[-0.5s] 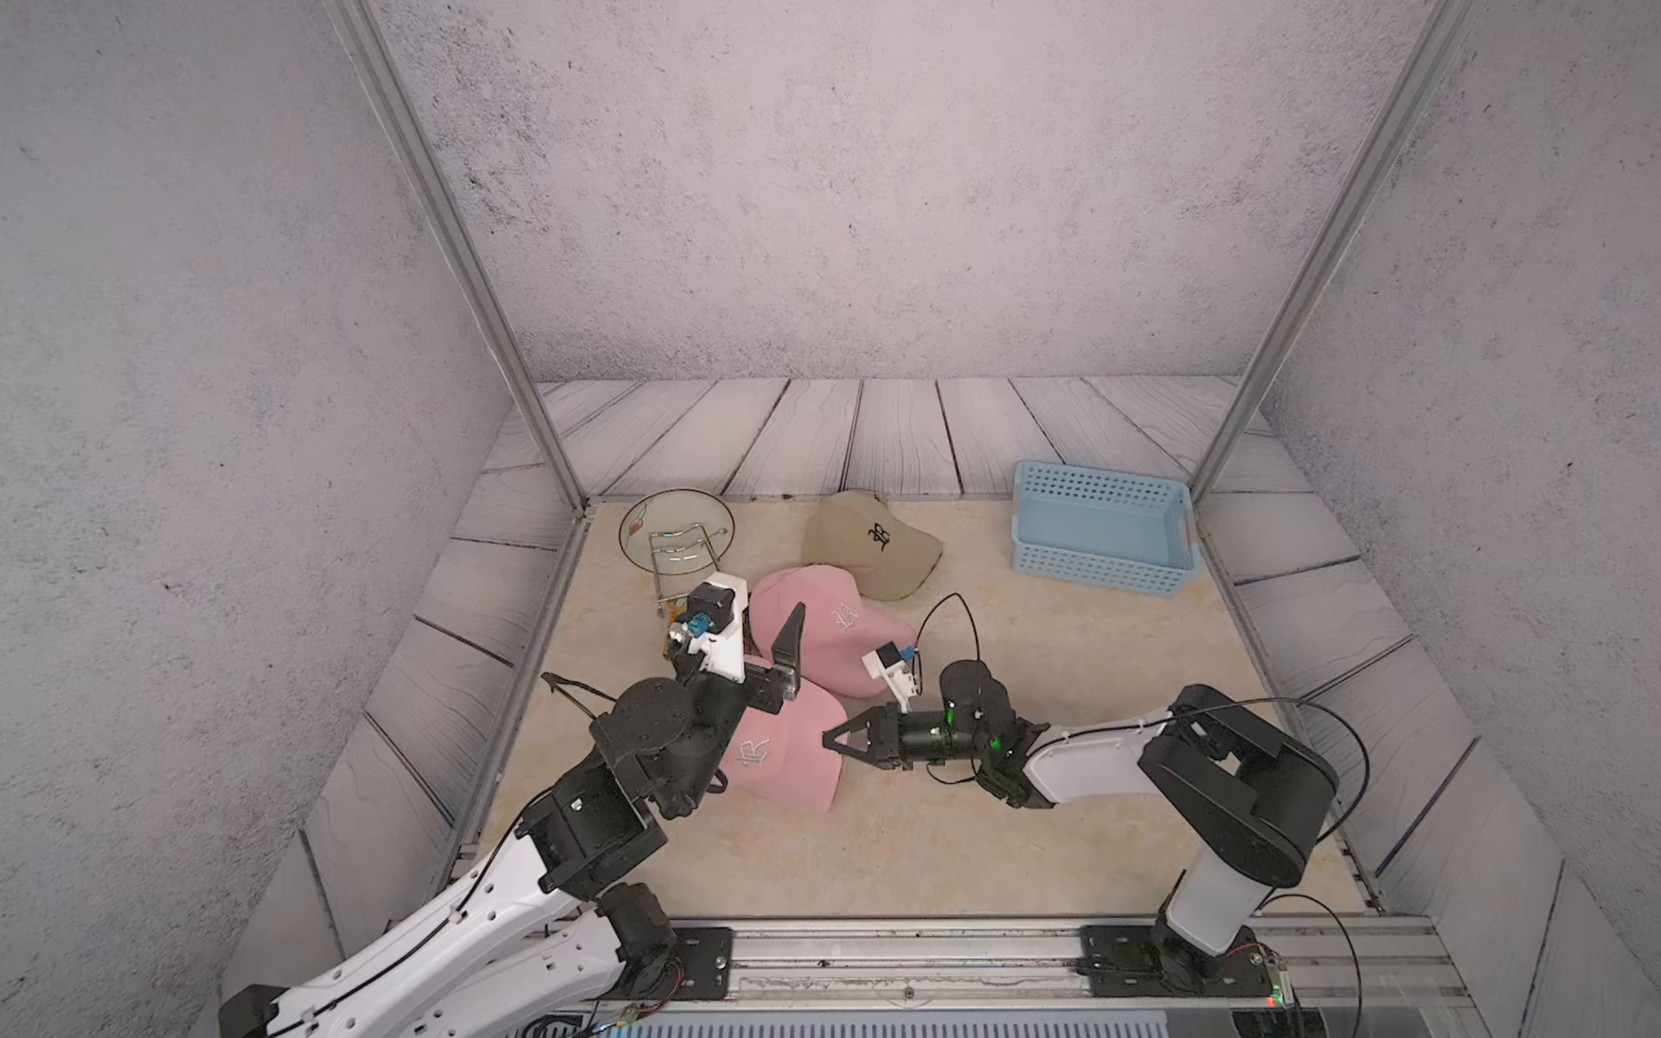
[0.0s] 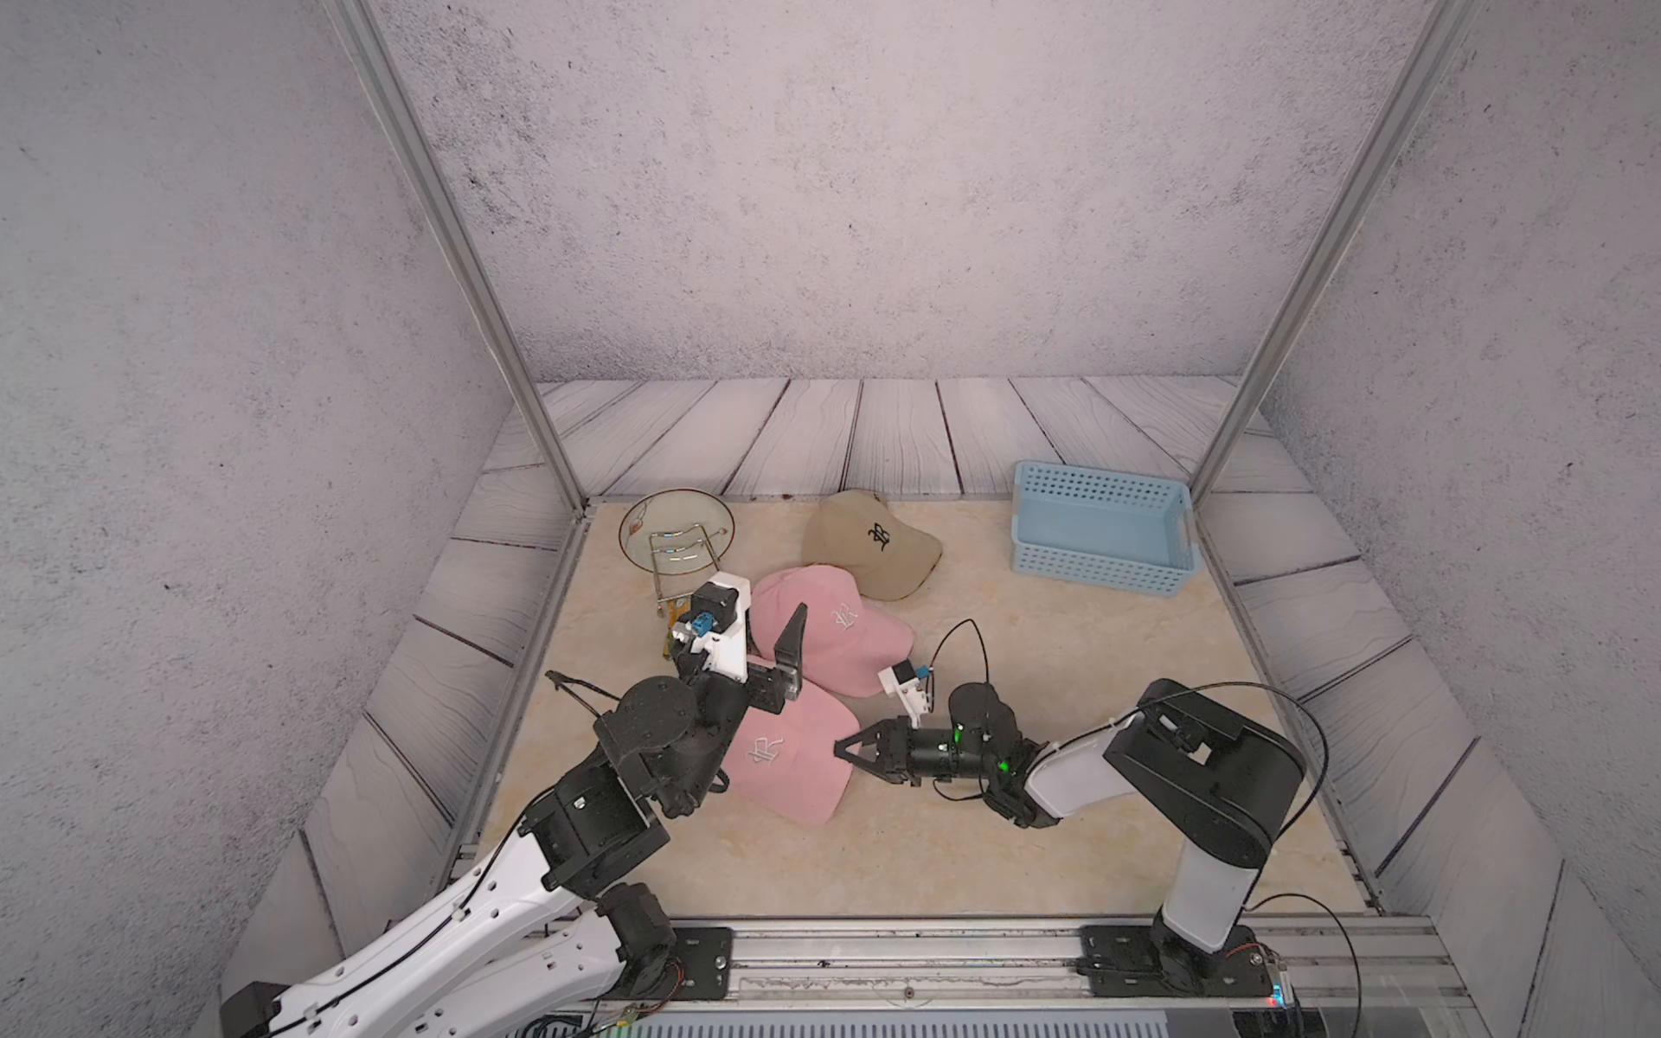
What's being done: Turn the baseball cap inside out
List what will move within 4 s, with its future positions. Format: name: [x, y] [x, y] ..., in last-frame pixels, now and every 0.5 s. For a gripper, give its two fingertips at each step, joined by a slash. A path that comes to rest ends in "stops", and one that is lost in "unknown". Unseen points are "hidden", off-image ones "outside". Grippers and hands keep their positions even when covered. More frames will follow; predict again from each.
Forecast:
robot's left gripper: [737, 591]/[803, 609] [737, 591]/[803, 608] [695, 581]/[761, 585] [565, 627]/[636, 604] [579, 636]/[647, 621] [596, 651]/[662, 639] [618, 649]/[681, 639] [629, 636]/[691, 629] [628, 640]/[690, 633]
robot's right gripper: [835, 750]/[838, 752] [844, 760]/[866, 774] [894, 668]/[942, 669] [1091, 597]/[1153, 613] [1129, 625]/[1197, 644] [1113, 623]/[1178, 639] [1097, 631]/[1161, 641] stops

